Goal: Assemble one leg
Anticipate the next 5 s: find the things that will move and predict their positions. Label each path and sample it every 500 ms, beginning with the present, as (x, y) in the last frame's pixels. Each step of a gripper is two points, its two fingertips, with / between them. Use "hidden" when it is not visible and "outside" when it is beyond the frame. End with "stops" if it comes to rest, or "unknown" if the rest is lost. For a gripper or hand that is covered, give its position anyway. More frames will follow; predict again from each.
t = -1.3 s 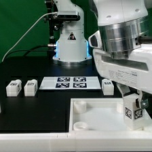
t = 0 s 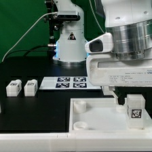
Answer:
gripper: (124, 104)/outside (119, 109)/(151, 106) (126, 107)/(141, 108) (125, 106)/(135, 110) (131, 103)/(131, 110) (130, 102)/(139, 113) (126, 103)/(151, 110) (120, 107)/outside (127, 107)/(140, 110) (131, 106)/(137, 111) (135, 105)/(134, 111)

